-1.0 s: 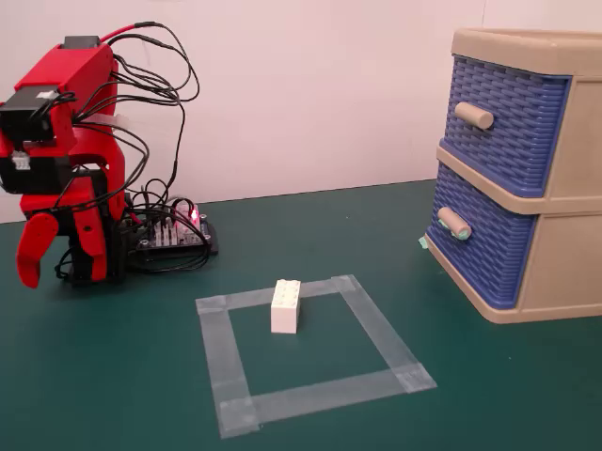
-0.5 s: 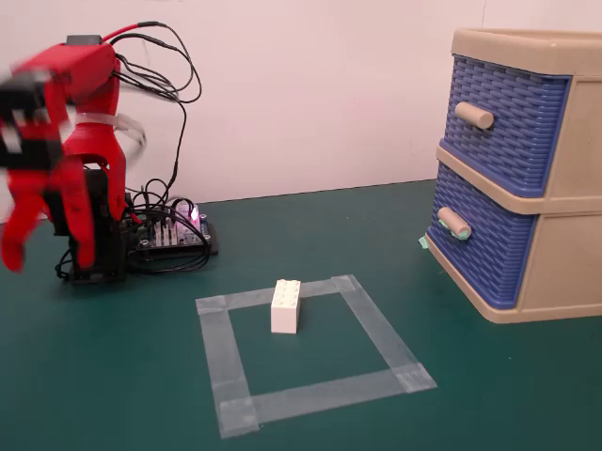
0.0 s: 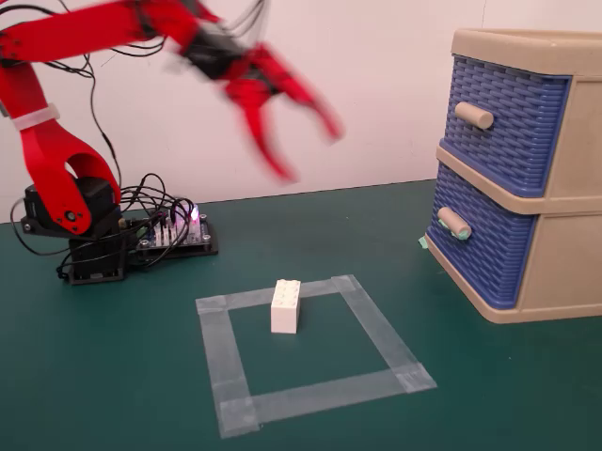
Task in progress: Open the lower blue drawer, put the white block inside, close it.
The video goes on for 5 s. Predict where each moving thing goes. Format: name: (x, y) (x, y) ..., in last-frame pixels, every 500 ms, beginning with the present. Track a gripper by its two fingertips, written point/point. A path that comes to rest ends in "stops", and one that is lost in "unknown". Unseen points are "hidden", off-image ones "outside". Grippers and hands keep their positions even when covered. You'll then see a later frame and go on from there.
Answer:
white block: (286, 306) (286, 306) (286, 306) (286, 306) (280, 316) (279, 318) (279, 318) (279, 318) (290, 184) (394, 155) hidden
blue drawer with green-marked handle: (519, 228) (519, 228) (519, 228) (519, 228) (450, 236) stops
red robot gripper: (292, 179)/(339, 136) (376, 238)/(387, 183) (453, 244)/(456, 198) (465, 244)/(469, 217) (342, 270)/(349, 256) (261, 203)/(310, 160) (244, 288)/(309, 277) (257, 332)/(312, 314) (272, 200)/(312, 174) (380, 169)/(410, 142) (309, 115)/(357, 76)

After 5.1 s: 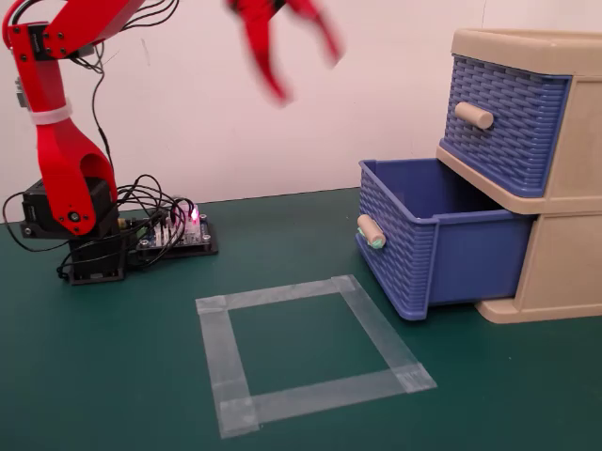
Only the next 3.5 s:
blue drawer with green-marked handle: (450, 236) (468, 233) (519, 228) stops
red robot gripper: (285, 101)/(338, 59) (355, 256)/(406, 236) (429, 269)/(476, 240) (118, 210)/(208, 204) (62, 283)/(131, 273) (49, 296)/(114, 285) (46, 293)/(112, 284) (44, 291)/(110, 283)

